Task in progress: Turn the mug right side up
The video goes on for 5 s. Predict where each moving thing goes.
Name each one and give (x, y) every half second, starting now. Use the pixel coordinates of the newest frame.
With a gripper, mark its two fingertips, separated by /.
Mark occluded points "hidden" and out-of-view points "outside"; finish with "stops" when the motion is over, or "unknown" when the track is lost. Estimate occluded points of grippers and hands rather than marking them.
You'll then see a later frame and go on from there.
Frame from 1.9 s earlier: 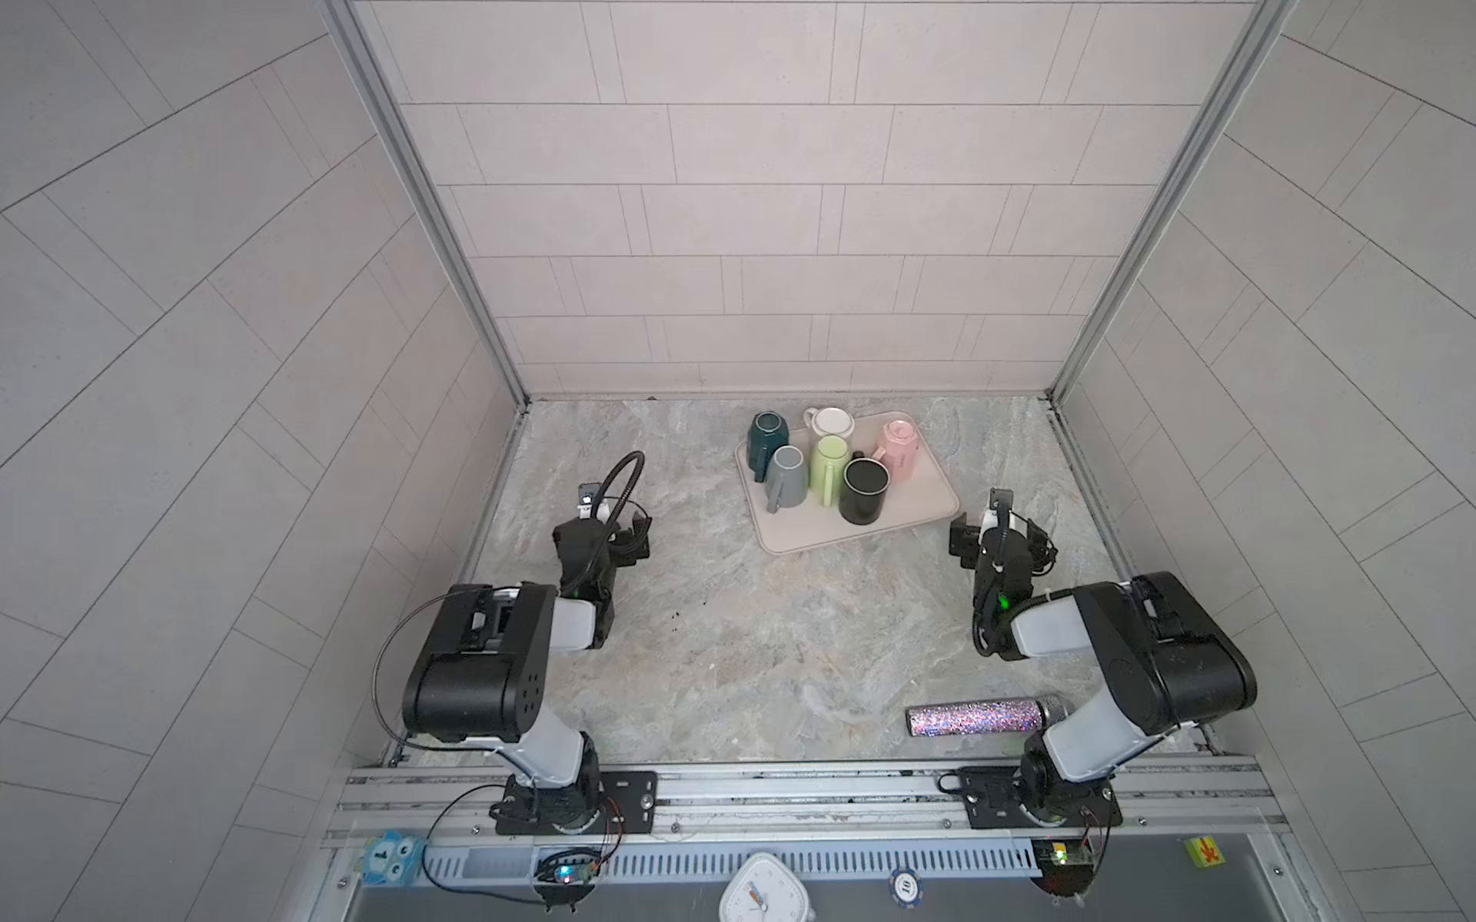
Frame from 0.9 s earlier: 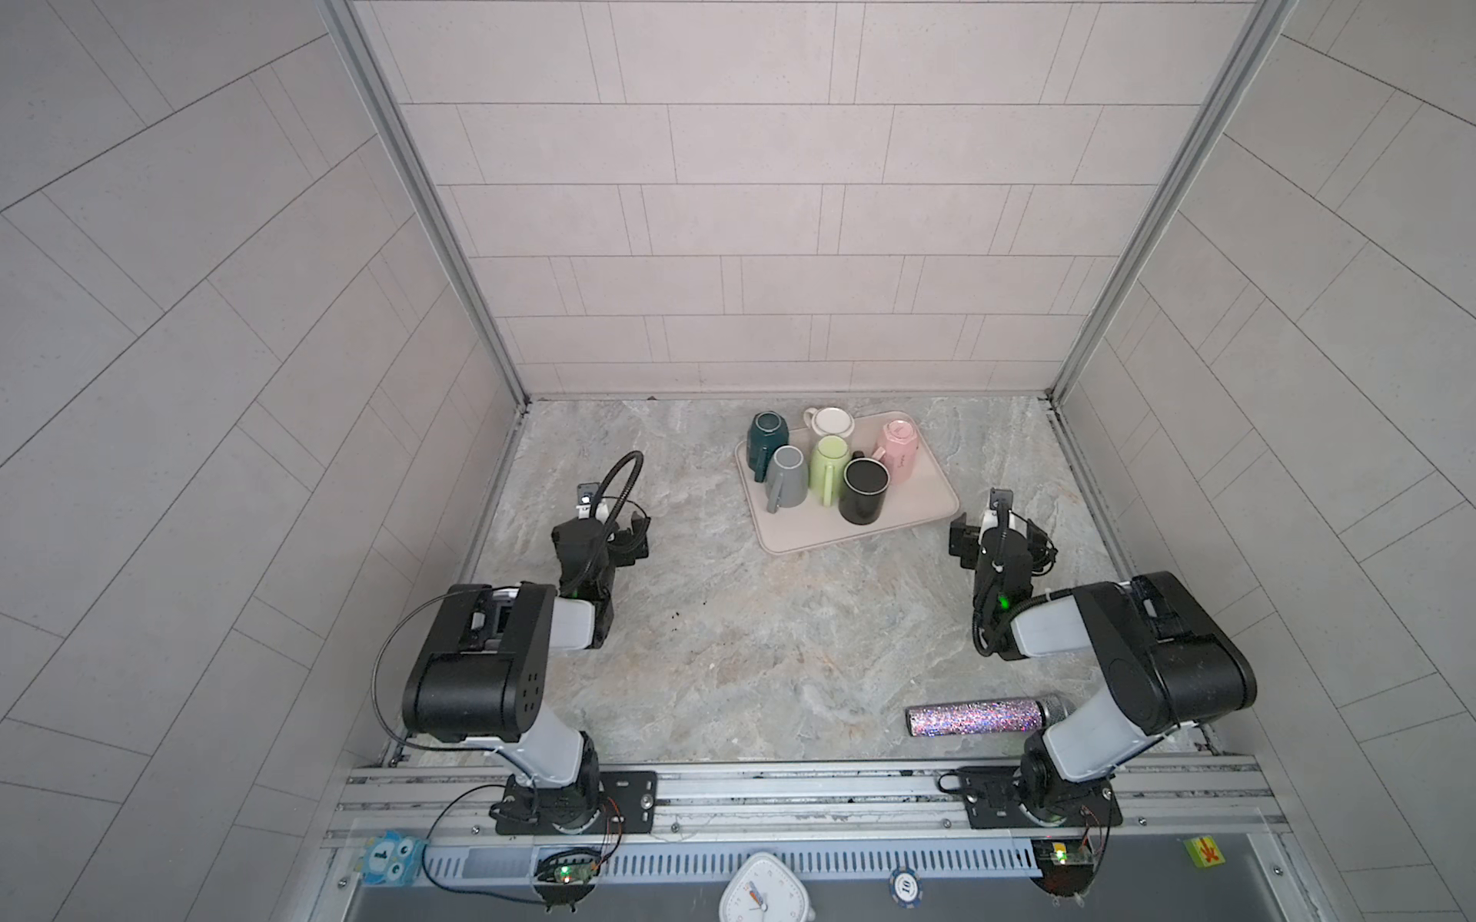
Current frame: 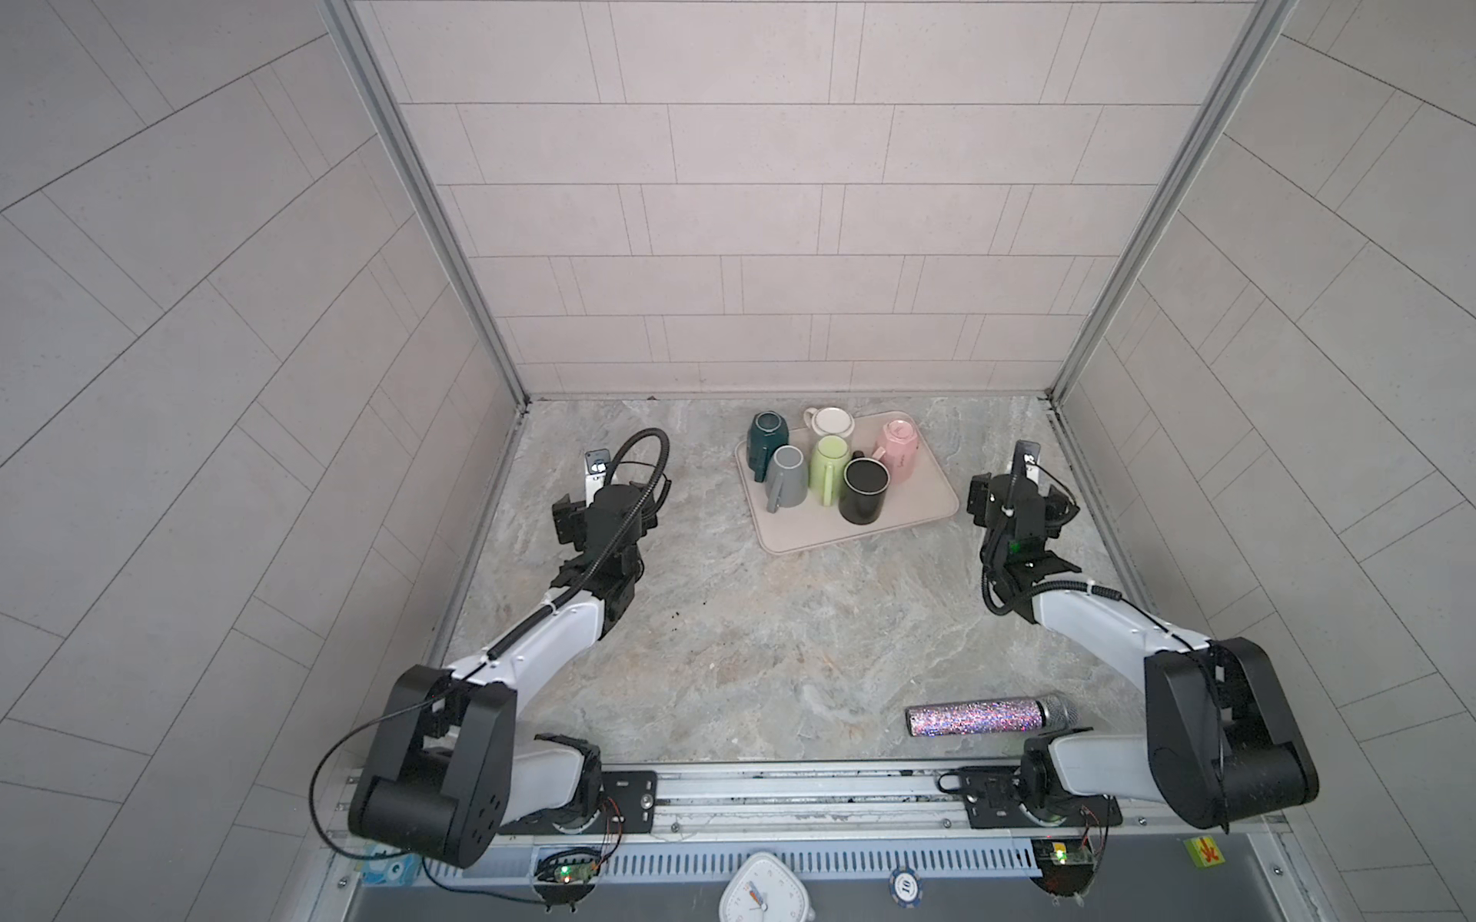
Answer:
left gripper: (609, 509)/(646, 512) (640, 508)/(675, 512) (663, 517)/(695, 526) (686, 526)/(715, 540) (698, 530)/(726, 546) stops
right gripper: (973, 496)/(1008, 496) (946, 492)/(979, 487) (890, 493)/(918, 483) (835, 495)/(858, 479) (812, 494)/(834, 475) (816, 485)/(841, 466) (814, 480)/(840, 463) (819, 478)/(842, 464) (825, 476)/(842, 467) stops

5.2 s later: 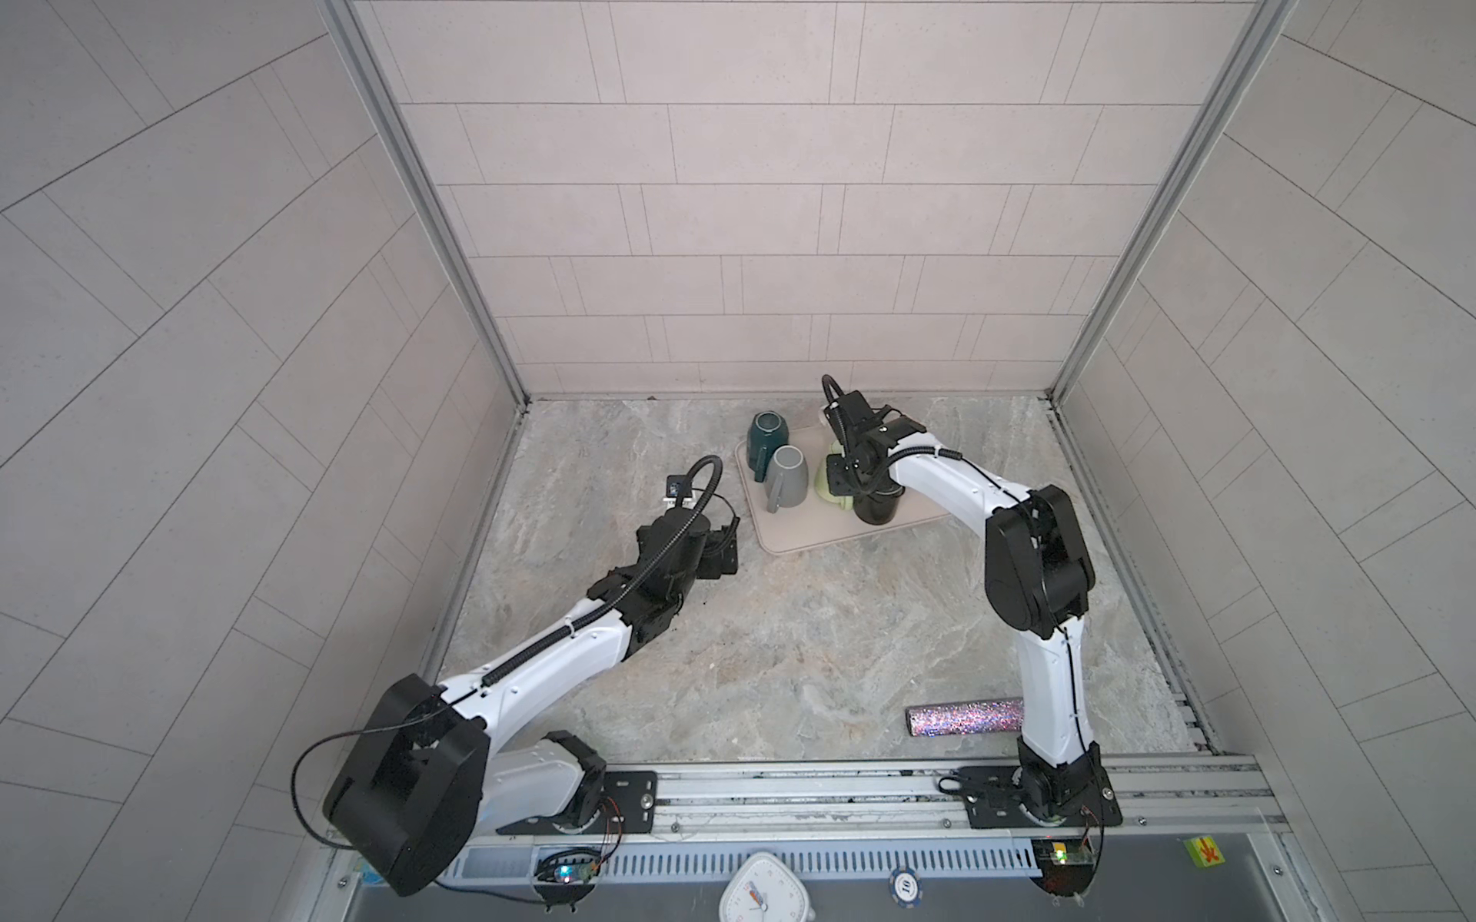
light green mug: (833, 475) (826, 484) (821, 470) (817, 457) (815, 443) (809, 433) stops
left gripper: (703, 535)/(731, 551) (717, 535)/(743, 553) (745, 517)/(766, 533) (774, 499)/(789, 513) (794, 483)/(806, 493) (809, 476)/(817, 483) (804, 467)/(811, 473) stops
right gripper: (837, 482)/(842, 477) (833, 496)/(837, 491) (829, 486)/(834, 482) (826, 477)/(831, 472) (824, 466)/(827, 461) (820, 458)/(822, 453) stops

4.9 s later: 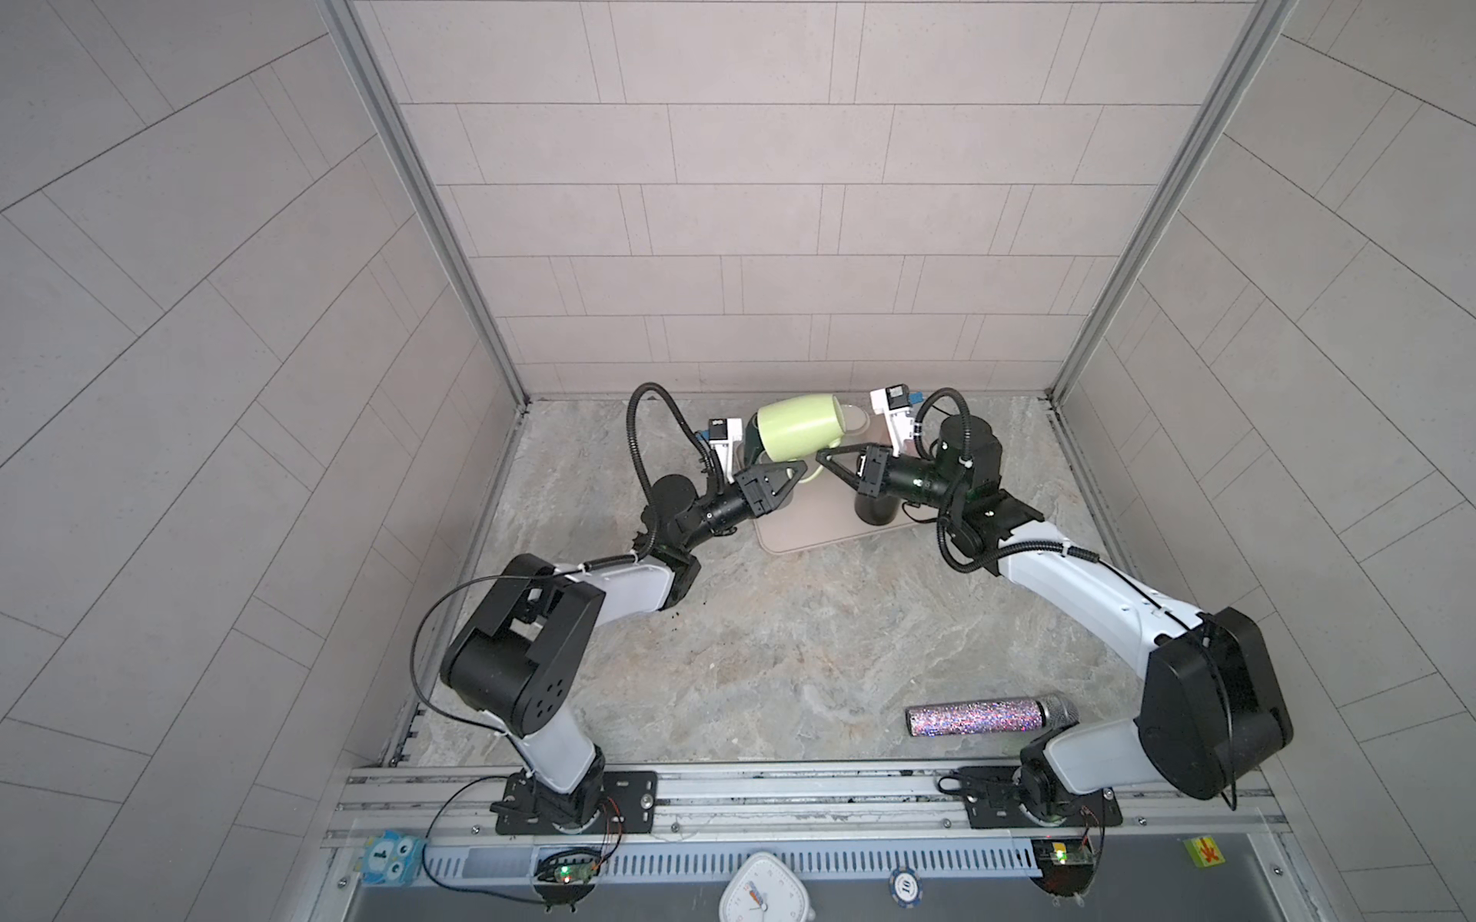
light green mug: (798, 431) (797, 432) (791, 437) (788, 443) (764, 456) (720, 460) hidden hidden hidden hidden (655, 436)
left gripper: (803, 463)/(805, 468) (801, 464)/(803, 469) (793, 469)/(795, 473) (781, 475)/(783, 479) (760, 486)/(763, 490) (717, 490)/(721, 493) (667, 461)/(671, 463) (663, 452)/(668, 454) (660, 455)/(666, 457) stops
right gripper: (814, 459)/(821, 449) (813, 462)/(820, 450) (811, 466)/(818, 455) (816, 467)/(823, 456) (826, 471)/(834, 459) (851, 483)/(860, 470) (876, 535)/(893, 519) (886, 553)/(903, 537) (888, 567)/(906, 551) (888, 579)/(906, 562) (892, 583)/(910, 567)

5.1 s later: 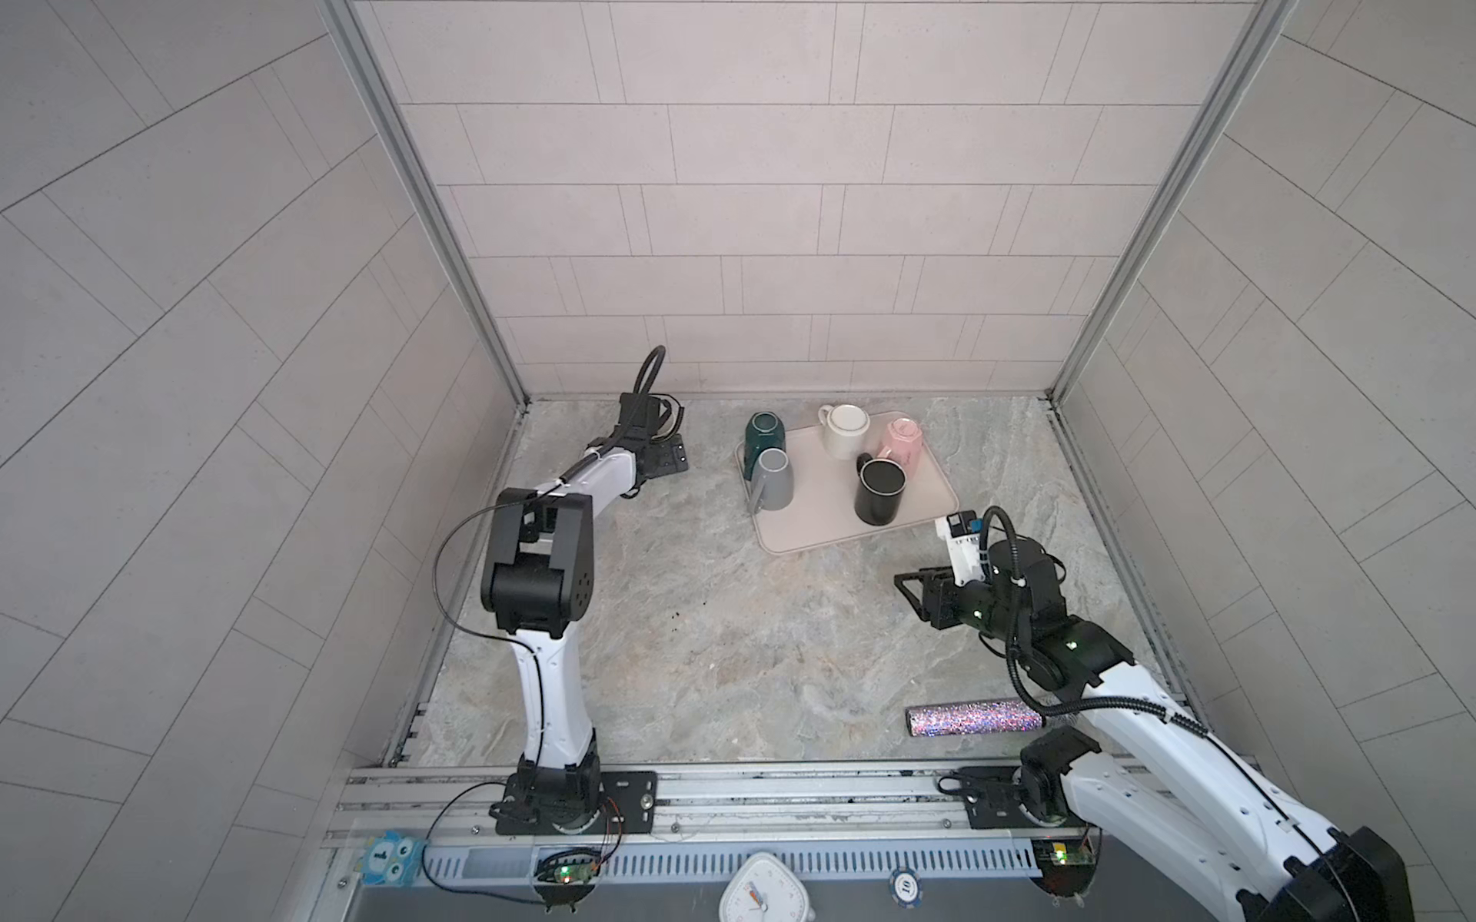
gray mug: (770, 479) (770, 479) (770, 479) hidden hidden hidden hidden hidden (799, 477) stops
left gripper: (648, 456)/(676, 461) (639, 456)/(669, 464) (640, 484)/(670, 494) (639, 522)/(666, 536) (649, 528)/(675, 543) (654, 531)/(679, 547) stops
right gripper: (893, 583)/(911, 567) (858, 573)/(876, 556) (785, 546)/(801, 527) (743, 526)/(757, 503) (743, 516)/(762, 496) (743, 505)/(763, 490) (756, 506)/(765, 497) (778, 508)/(785, 501) (794, 500)/(802, 493) (798, 492)/(810, 483) (787, 488)/(806, 474)

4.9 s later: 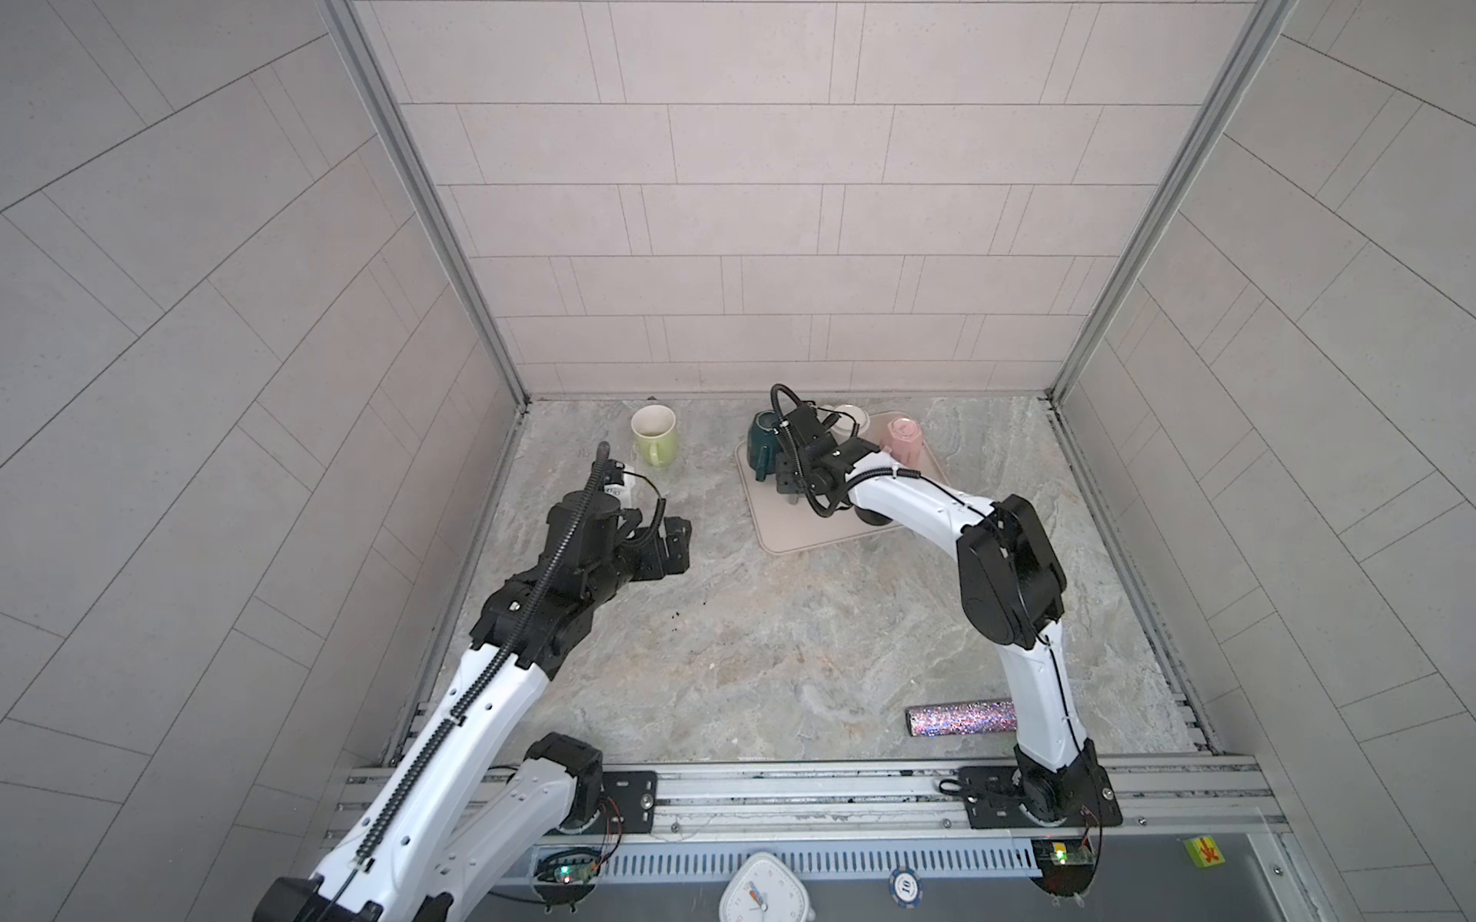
gray mug: (800, 473) (802, 473) (814, 471) (822, 473) (826, 484) (828, 489) (828, 488) (828, 487) (828, 485) (823, 486) (831, 477)
left gripper: (662, 535)/(687, 551) (662, 535)/(687, 551) (666, 537)/(691, 553) (667, 537)/(692, 553) (667, 537)/(692, 553) (667, 537)/(692, 553) (667, 537)/(692, 553) (667, 537)/(692, 553) (670, 537)/(696, 553) (702, 534)/(722, 554) (751, 515)/(764, 533)
right gripper: (786, 486)/(805, 473) (790, 492)/(809, 478) (811, 488)/(822, 478) (822, 488)/(831, 479) (828, 505)/(835, 498) (830, 508)/(838, 500) (828, 503)/(839, 492) (826, 504)/(837, 495) (829, 501)/(835, 496) (833, 506)/(838, 501) (843, 503)/(847, 499)

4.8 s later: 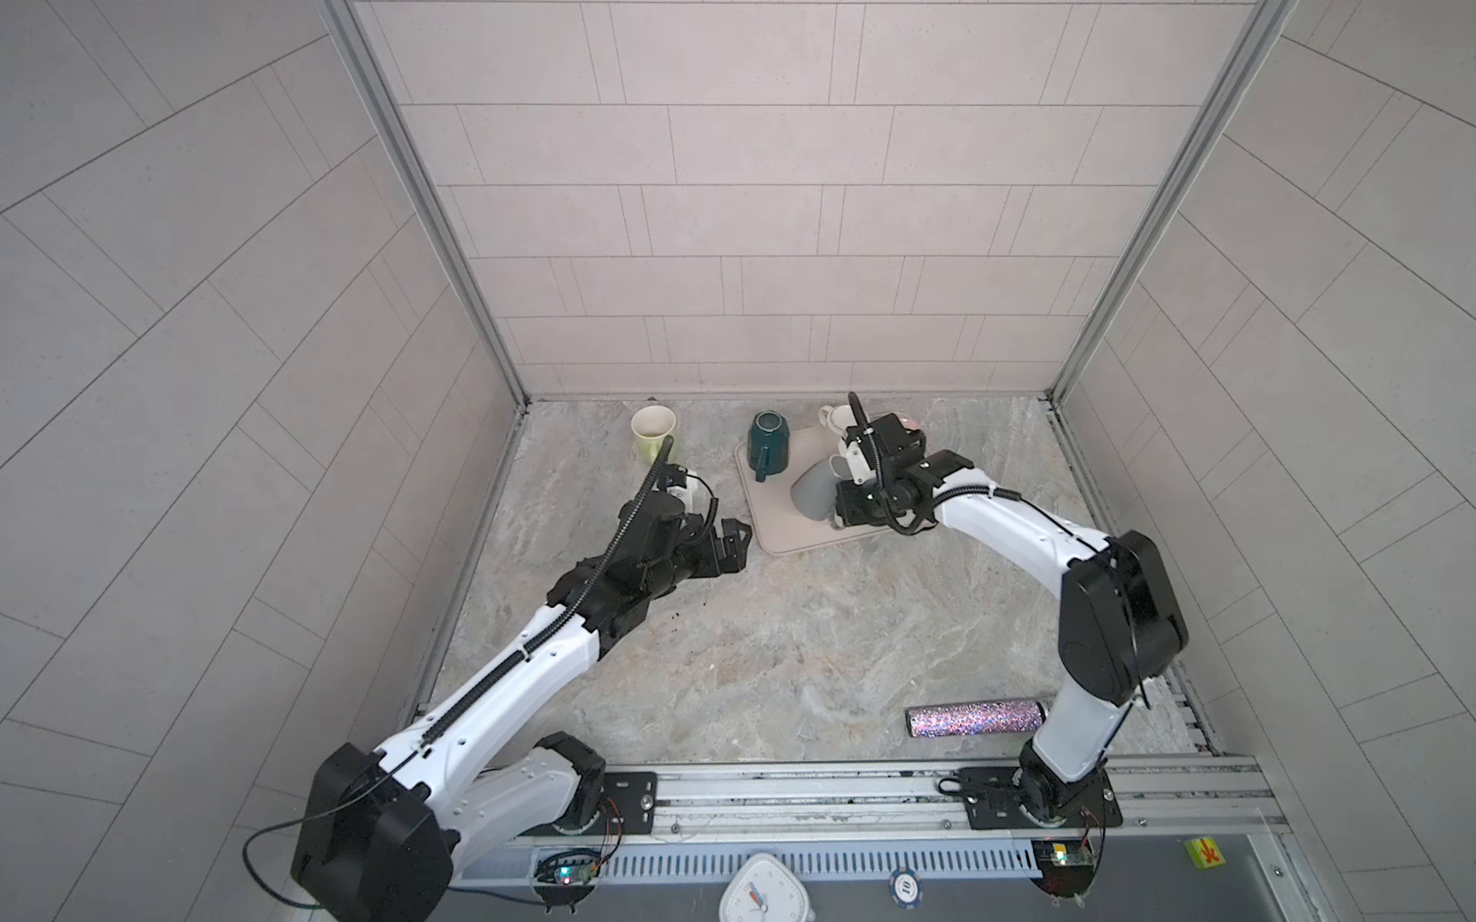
gray mug: (819, 489) (848, 459) (860, 444) (860, 440) (860, 436) stops
left gripper: (736, 530)/(750, 551) (775, 492)/(786, 506) (805, 474)/(813, 485) (828, 470)/(835, 478) (841, 463)/(848, 470) (847, 465)/(851, 468) (849, 464)/(851, 466) (849, 461)/(851, 464) (847, 463)/(849, 465) (844, 465)/(846, 467) (836, 467)/(839, 469)
right gripper: (835, 514)/(839, 509) (855, 488)/(858, 483) (861, 476)/(863, 471) (859, 473)/(861, 469) stops

